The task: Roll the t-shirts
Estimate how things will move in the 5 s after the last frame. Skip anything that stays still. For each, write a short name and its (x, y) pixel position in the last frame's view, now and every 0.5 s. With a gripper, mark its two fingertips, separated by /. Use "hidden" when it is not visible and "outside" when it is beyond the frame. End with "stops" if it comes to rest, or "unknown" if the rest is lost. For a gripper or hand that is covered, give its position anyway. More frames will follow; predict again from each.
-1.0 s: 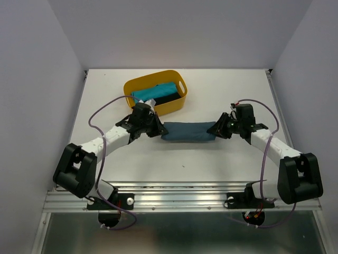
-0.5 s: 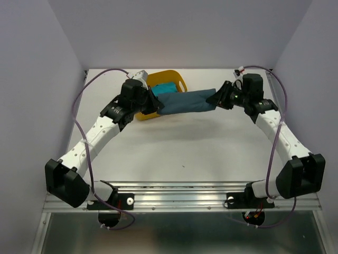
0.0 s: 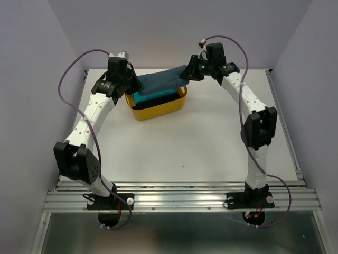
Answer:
rolled slate-blue t-shirt: (163, 80) (159, 92) (159, 99) (158, 99) (158, 99) (158, 100) (159, 101) stops
robot's left gripper: (142, 87)/(142, 87) (140, 95)/(140, 95) (140, 103)/(140, 103) (139, 106)/(139, 106) (139, 107)/(139, 107) (139, 106)/(139, 106) (141, 109)/(141, 109) (141, 109)/(141, 109) (136, 108)/(147, 107) (134, 99)/(146, 98) (146, 94)/(146, 94)
robot's right gripper: (181, 76)/(183, 77) (176, 87)/(179, 87) (176, 94)/(179, 94) (175, 95)/(177, 95) (175, 95)/(177, 95) (176, 96)/(179, 96) (176, 96)/(179, 96) (175, 97)/(181, 97) (172, 94)/(185, 93) (172, 86)/(186, 85) (165, 86)/(167, 86)

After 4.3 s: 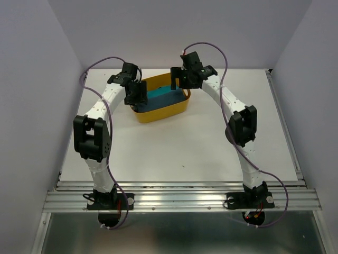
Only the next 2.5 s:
robot's left gripper: (135, 104)/(146, 103) (138, 94)/(145, 93) (149, 101)/(149, 101) (147, 102)/(147, 102) (135, 79)/(143, 78) (123, 94)/(133, 93)
robot's right gripper: (172, 88)/(187, 87) (168, 81)/(173, 81) (164, 94)/(166, 95) (163, 87)/(172, 88) (189, 71)/(208, 73) (232, 121)/(253, 128)

